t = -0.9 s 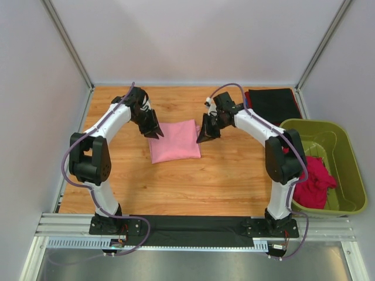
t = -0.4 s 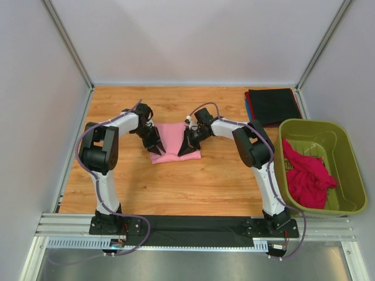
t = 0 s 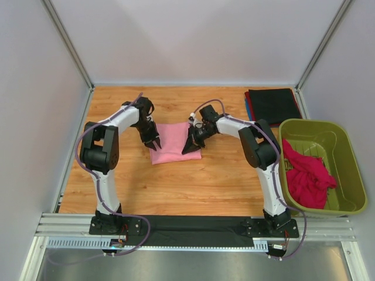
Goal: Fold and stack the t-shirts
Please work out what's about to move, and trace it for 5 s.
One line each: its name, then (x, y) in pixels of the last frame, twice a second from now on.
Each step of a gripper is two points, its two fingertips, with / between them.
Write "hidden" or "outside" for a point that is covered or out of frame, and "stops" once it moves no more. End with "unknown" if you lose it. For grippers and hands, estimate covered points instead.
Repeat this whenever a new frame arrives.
robot's left gripper: (157, 150)/(161, 148) (164, 160)/(168, 159) (162, 146)/(166, 144) (154, 152)/(158, 150) (152, 155)/(156, 152) (143, 144)/(149, 141) (141, 150)/(148, 145) (142, 141)/(150, 136) (146, 150)/(154, 144) (150, 151)/(151, 150) (150, 150)/(151, 150)
robot's right gripper: (183, 153)/(183, 153) (188, 161)/(188, 161) (195, 155)/(197, 156) (194, 133)/(204, 135) (193, 135)/(204, 137) (189, 131)/(196, 133) (186, 130)/(195, 132) (188, 130)/(201, 132) (189, 136)/(201, 137) (186, 137)/(196, 138) (185, 140)/(193, 140)

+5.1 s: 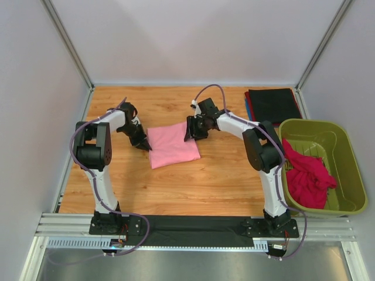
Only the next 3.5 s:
folded pink t-shirt: (173, 145) (182, 143) (211, 127) (239, 118) (268, 109) (272, 108) stops
robot's left gripper: (150, 150)/(151, 150) (150, 142)/(155, 138) (147, 141)/(153, 137) (146, 150)/(153, 146) (146, 152)/(154, 148) (143, 146)/(151, 142) (152, 117)/(167, 112) (158, 149)/(172, 147)
robot's right gripper: (185, 141)/(192, 141) (198, 139)/(198, 139) (228, 119)/(228, 119) (245, 110)/(245, 110) (286, 91)/(294, 91) (283, 92)/(300, 95) (268, 90)/(290, 98) (258, 131)/(278, 141)

